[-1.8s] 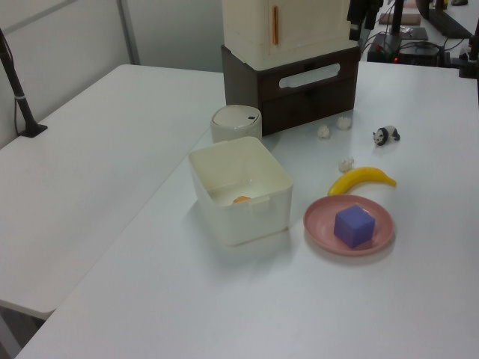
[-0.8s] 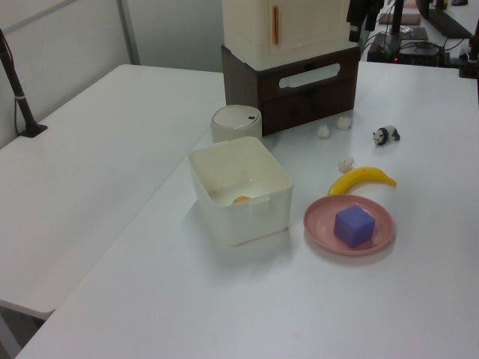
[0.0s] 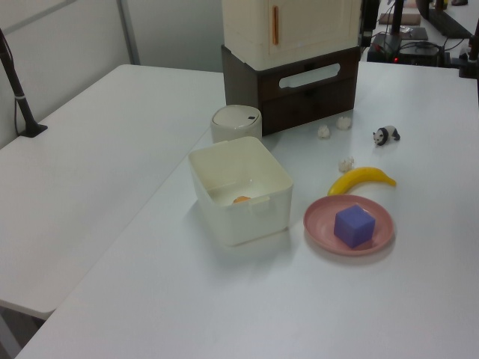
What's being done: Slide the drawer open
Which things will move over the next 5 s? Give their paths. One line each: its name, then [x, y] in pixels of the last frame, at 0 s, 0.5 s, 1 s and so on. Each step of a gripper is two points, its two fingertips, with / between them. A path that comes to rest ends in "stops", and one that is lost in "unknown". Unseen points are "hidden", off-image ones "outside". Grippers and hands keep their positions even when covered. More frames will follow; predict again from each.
gripper: [364, 33]/[365, 45] [357, 37]/[364, 51] [344, 45]/[350, 62] [333, 52]/[339, 70] [329, 60]/[334, 78] [328, 61]/[332, 80] [325, 68]/[328, 87] [324, 71]/[328, 90] [323, 73]/[327, 92] [323, 73]/[327, 92] [322, 77]/[326, 96]

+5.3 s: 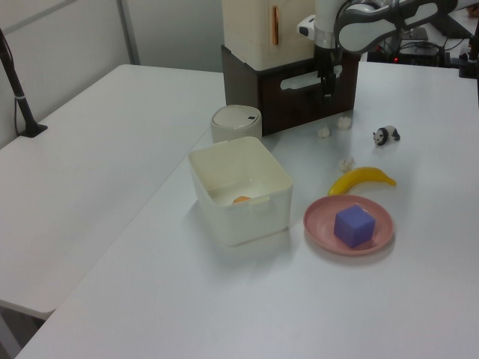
gripper: [321, 79]/[326, 98] [322, 80]/[326, 99] [326, 82]/[330, 101] [326, 83]/[332, 102] [329, 86]/[336, 104] [330, 84]/[336, 102] [343, 62]/[348, 78] [354, 46]/[349, 61] [351, 54]/[342, 69] [354, 51]/[344, 65] [355, 49]/[344, 63]

